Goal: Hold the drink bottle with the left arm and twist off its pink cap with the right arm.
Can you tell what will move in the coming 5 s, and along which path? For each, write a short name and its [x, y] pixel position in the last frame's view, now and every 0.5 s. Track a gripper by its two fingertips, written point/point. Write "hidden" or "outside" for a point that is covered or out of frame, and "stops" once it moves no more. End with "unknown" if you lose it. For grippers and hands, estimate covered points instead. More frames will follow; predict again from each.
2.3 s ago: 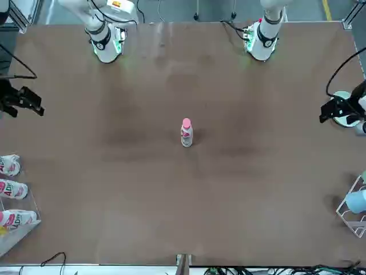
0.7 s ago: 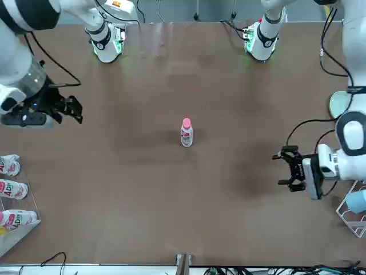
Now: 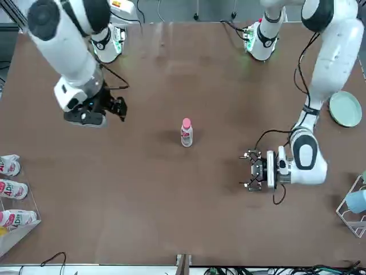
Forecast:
left gripper: [124, 120]/[105, 121] [159, 120]/[142, 120] [180, 122]/[164, 121] [193, 124]/[178, 123] stops
right gripper: [240, 158]/[240, 183] [217, 147]/[216, 169] [206, 138]/[204, 160] [199, 133]/[197, 154] [192, 130]/[190, 150] [189, 129]/[187, 147] [186, 129]/[184, 145] [184, 130]/[183, 143] stops

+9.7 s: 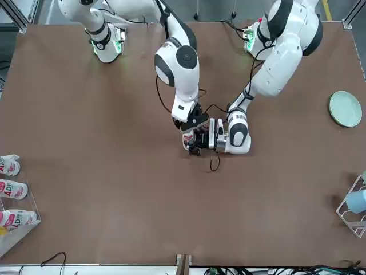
left gripper: [192, 125]/[185, 129] [190, 124]/[185, 129] [190, 124]/[185, 129] [191, 123]/[185, 129] [188, 121]/[182, 127] [161, 147]/[155, 152] [151, 160]/[143, 164] [155, 162]/[148, 167] [157, 162]/[143, 170] [138, 169]/[122, 178] [97, 160]/[76, 168]
right gripper: [186, 133]/[185, 143] [186, 133]/[185, 143] [186, 133]/[185, 143] [186, 133]/[185, 143] [186, 132]/[185, 147] [188, 130]/[187, 151] [199, 132]/[199, 154] [231, 140]/[232, 162] [266, 143]/[268, 168] [291, 146]/[297, 172] [306, 141]/[322, 162]

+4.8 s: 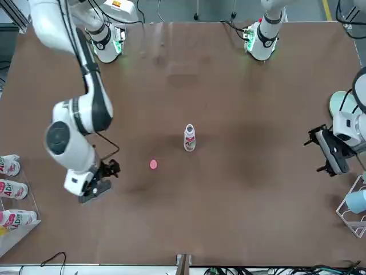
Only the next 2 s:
left gripper: [117, 176]/[100, 186] [67, 136]/[42, 142] [35, 107]/[7, 110] [33, 95]/[4, 97] [30, 84]/[2, 84]
right gripper: [304, 144]/[317, 171] [310, 135]/[329, 149] [315, 129]/[338, 134] [317, 126]/[342, 130] [319, 123]/[347, 125]

